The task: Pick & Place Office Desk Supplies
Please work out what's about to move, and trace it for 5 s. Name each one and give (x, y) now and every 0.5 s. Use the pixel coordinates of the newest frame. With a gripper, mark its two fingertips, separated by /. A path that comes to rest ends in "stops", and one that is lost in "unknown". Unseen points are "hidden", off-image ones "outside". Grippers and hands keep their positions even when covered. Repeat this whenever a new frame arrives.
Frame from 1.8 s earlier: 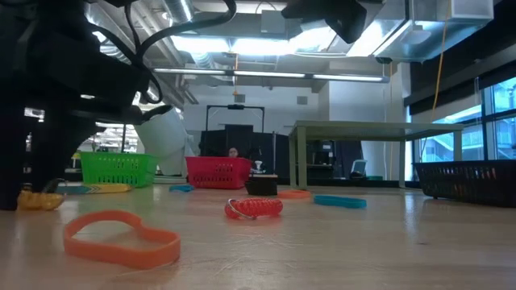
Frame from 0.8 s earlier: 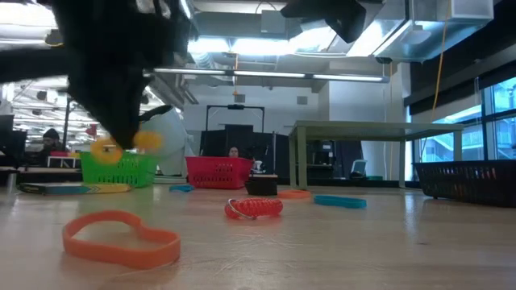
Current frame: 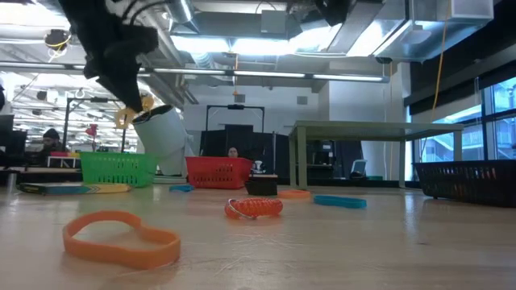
yellow coil keychain: (134, 111) (129, 130) (122, 150) (122, 164) hidden hidden hidden hidden hidden hidden hidden
robot's left gripper: (140, 112)/(140, 112) (134, 130)/(135, 130) (125, 154)/(125, 154) (125, 162)/(125, 163) (126, 162)/(127, 163) (120, 161)/(128, 163) (137, 135)/(145, 132) (120, 127)/(125, 125) (94, 154)/(97, 162) (85, 175)/(86, 188) (95, 189)/(98, 196)
robot's right gripper: outside outside outside/(254, 9) outside/(253, 19) outside/(253, 18) outside/(253, 18) outside/(254, 19) outside/(254, 20) outside/(255, 14) stops

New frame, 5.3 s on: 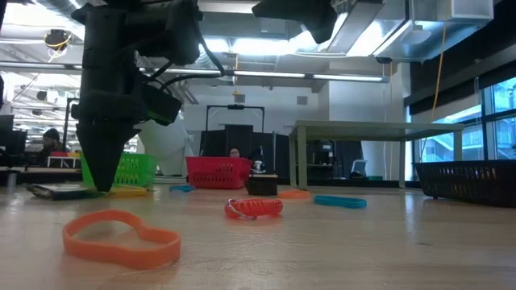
yellow and green crayon box: (89, 192) (102, 193) (116, 194) (120, 195) (115, 196) (110, 197) (109, 197) (109, 197) (109, 197) (105, 198) (93, 198)
robot's left gripper: (102, 191)/(105, 196) (115, 184)/(120, 186) (122, 189)/(122, 196) (120, 192)/(119, 200) (114, 191)/(111, 196) (124, 177)/(118, 180) (130, 176)/(124, 179) (141, 177)/(137, 178) (151, 179)/(151, 182) (163, 186)/(136, 193) (179, 164)/(132, 157)
robot's right gripper: outside/(254, 10) outside/(253, 6) outside/(252, 2) outside/(252, 1) outside/(251, 0) outside/(252, 1) outside stops

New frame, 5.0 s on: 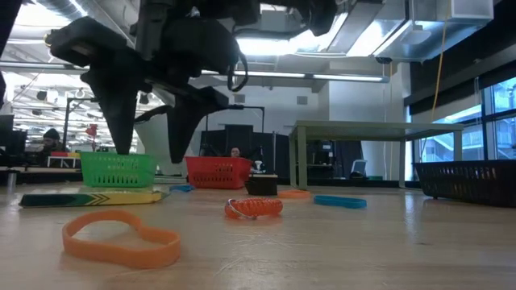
yellow and green crayon box: (93, 198) (93, 198) (93, 198) (93, 198) (93, 198) (94, 198) (70, 197) (79, 194) (109, 180) (151, 151) (188, 119)
robot's left gripper: (179, 164)/(132, 157) (200, 167)/(161, 162) (189, 185)/(150, 177) (185, 188)/(146, 180) (178, 200)/(142, 193) (166, 200)/(139, 195) (144, 200)/(131, 197) (143, 199)/(143, 199) (159, 163)/(159, 163) (178, 120)/(178, 120) (207, 74)/(207, 74)
robot's right gripper: outside outside/(249, 3) outside (279, 26)/(282, 46) (290, 21)/(291, 44) (290, 20)/(292, 43) outside/(296, 24) outside/(300, 14) outside/(300, 14) outside outside

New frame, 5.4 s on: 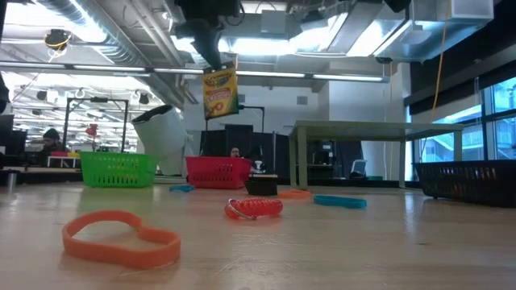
yellow and green crayon box: (220, 92) (225, 95) (227, 107) (225, 126) (224, 137) (222, 148) (221, 160) (221, 160) (221, 160) (221, 160) hidden
black binder clip: (261, 186) (261, 186) (261, 186) (261, 186) (261, 186) (261, 186) (261, 186) (261, 186) (261, 186) (257, 186) (247, 166)
robot's left gripper: (219, 71)/(219, 71) (222, 75)/(222, 75) (225, 88)/(225, 88) (224, 107)/(224, 107) (216, 126)/(216, 126) (214, 137)/(214, 137) (212, 136)/(211, 137) (250, 119)/(243, 119) (276, 167)/(264, 177) (266, 190)/(257, 198) (239, 188)/(238, 188)

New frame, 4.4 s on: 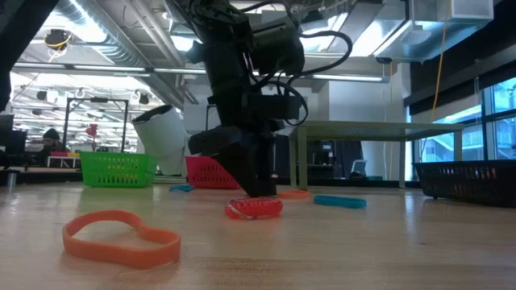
black binder clip: (261, 186) (242, 185) (268, 88) hidden hidden hidden hidden hidden hidden hidden (418, 86)
robot's left gripper: (268, 189)/(256, 198) (238, 192)/(238, 192) (270, 92)/(270, 92) outside outside outside outside outside outside (204, 11)/outside (183, 58)/(185, 48)
robot's right gripper: outside outside outside outside outside outside outside outside outside (333, 13)/(333, 13) (414, 84)/(414, 84)

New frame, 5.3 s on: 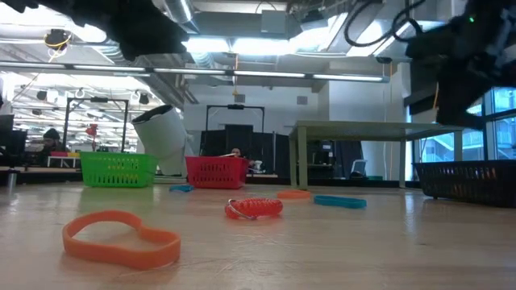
black binder clip: (458, 120) (470, 174) hidden hidden hidden hidden hidden hidden hidden hidden hidden
robot's right gripper: (443, 125)/(443, 125) (461, 169)/(463, 169) (446, 169)/(464, 173) (401, 113)/(416, 119) (337, 52)/(345, 69) (334, 95)/(343, 109) (329, 139)/(340, 149) (327, 176)/(336, 179) (336, 195)/(343, 193) (336, 205)/(340, 203) (338, 206)/(338, 206)

